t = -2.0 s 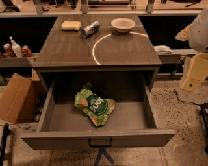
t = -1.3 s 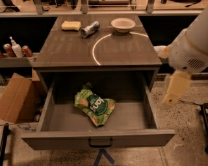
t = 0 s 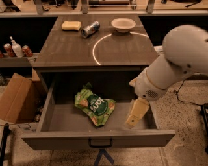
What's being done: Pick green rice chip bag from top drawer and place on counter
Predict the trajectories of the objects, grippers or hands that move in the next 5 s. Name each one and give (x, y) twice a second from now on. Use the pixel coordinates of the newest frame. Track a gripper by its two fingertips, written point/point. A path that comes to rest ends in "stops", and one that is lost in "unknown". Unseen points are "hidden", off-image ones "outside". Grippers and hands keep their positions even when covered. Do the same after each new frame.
green rice chip bag: (95, 105) (95, 105) (95, 105) (95, 105) (95, 105) (95, 105) (95, 105) (95, 105) (95, 104) (96, 102) (100, 97)
robot gripper with yellow fingers: (128, 126)/(129, 84) (117, 124)/(125, 86) (109, 118)/(121, 86) (104, 115)/(117, 84) (100, 113)/(114, 84) (95, 113)/(109, 85) (91, 114)/(104, 86) (89, 112)/(102, 87) (89, 109)/(98, 91) (90, 105)/(98, 92) (96, 100)/(103, 88)

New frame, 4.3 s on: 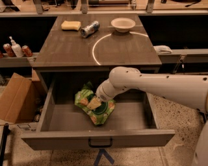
green rice chip bag: (95, 104) (99, 99) (103, 94) (107, 88) (110, 83) (111, 74) (110, 57) (108, 49) (107, 45) (107, 47) (107, 50)
robot gripper with yellow fingers: (88, 107)/(96, 94) (94, 102)/(101, 89) (99, 96)/(107, 85) (104, 91)/(111, 80) (108, 86)/(115, 75) (109, 77)/(117, 66) (108, 61)/(116, 49) (105, 51)/(114, 40) (103, 46)/(112, 36) (102, 46)/(111, 37) (100, 51)/(113, 37)

